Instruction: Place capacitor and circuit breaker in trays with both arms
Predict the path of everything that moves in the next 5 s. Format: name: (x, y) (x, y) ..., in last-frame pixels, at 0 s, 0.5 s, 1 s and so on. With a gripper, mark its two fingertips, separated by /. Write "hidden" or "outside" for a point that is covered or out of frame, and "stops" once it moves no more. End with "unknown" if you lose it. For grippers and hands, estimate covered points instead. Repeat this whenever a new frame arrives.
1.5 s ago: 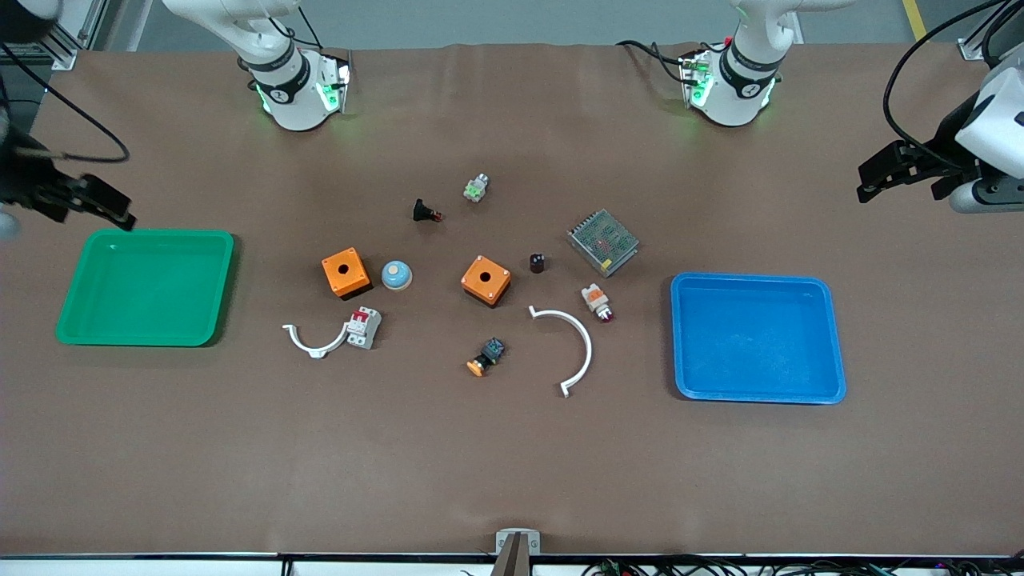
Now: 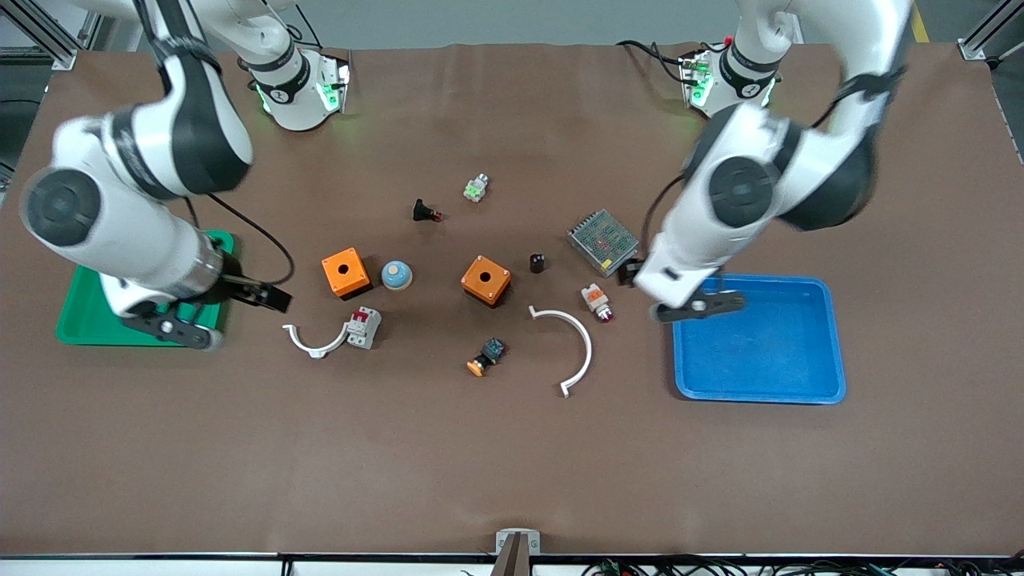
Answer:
white and red circuit breaker: (363, 328) (363, 328) (363, 328) (337, 325) (276, 319) (214, 310) (178, 299) (177, 293) (184, 292) stops
small black capacitor: (538, 262) hidden hidden hidden hidden hidden hidden hidden (750, 346) stops
robot's left gripper: (632, 282)/(683, 274) (547, 288)/(585, 275) (539, 285)/(566, 274) (529, 274)/(554, 264) (528, 270)/(548, 262) (534, 276)/(547, 270) (624, 318)/(640, 311) (725, 347)/(740, 341) (741, 352)/(756, 346) (746, 361)/(782, 348) (815, 379)/(866, 363)
robot's right gripper: (235, 292)/(284, 307) (300, 313)/(343, 327) (334, 317)/(372, 329) (361, 320)/(379, 325) (329, 314)/(347, 320) (209, 297)/(228, 301) (178, 291)/(195, 291) (171, 288)/(188, 287) (167, 285)/(196, 284) (116, 278)/(160, 277) (83, 249)/(132, 251)

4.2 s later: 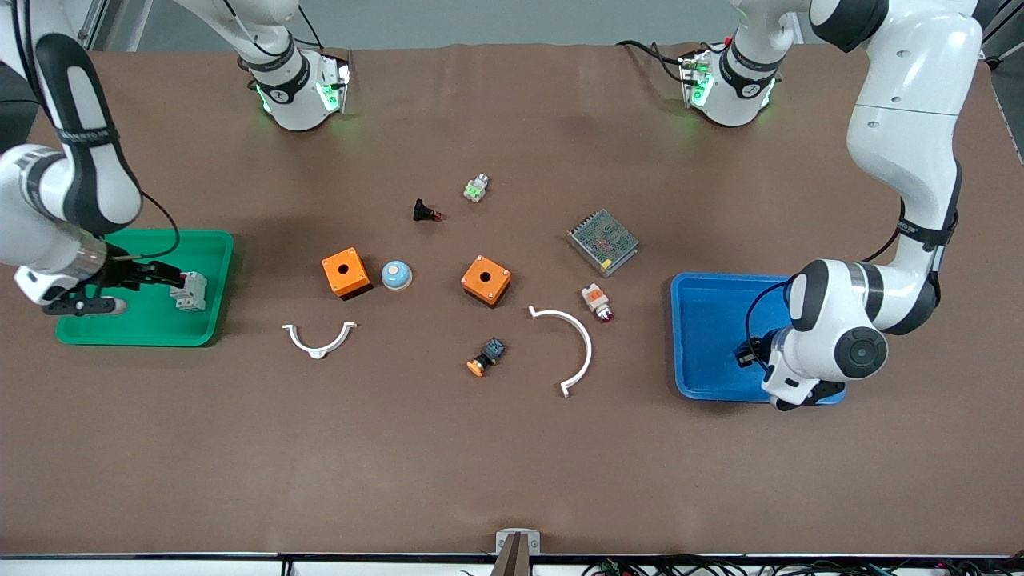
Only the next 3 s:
robot's left gripper: (743, 351)/(763, 344) (768, 376)/(812, 362) (843, 335)/(904, 324) (870, 233)/(939, 229) (865, 209)/(934, 205) (860, 204)/(928, 201) (849, 203)/(918, 201)
robot's right gripper: (140, 286)/(181, 284) (100, 265)/(148, 265) (70, 234)/(122, 239) (37, 188)/(96, 196) (36, 171)/(98, 182) (39, 180)/(100, 190) (37, 181)/(98, 192)

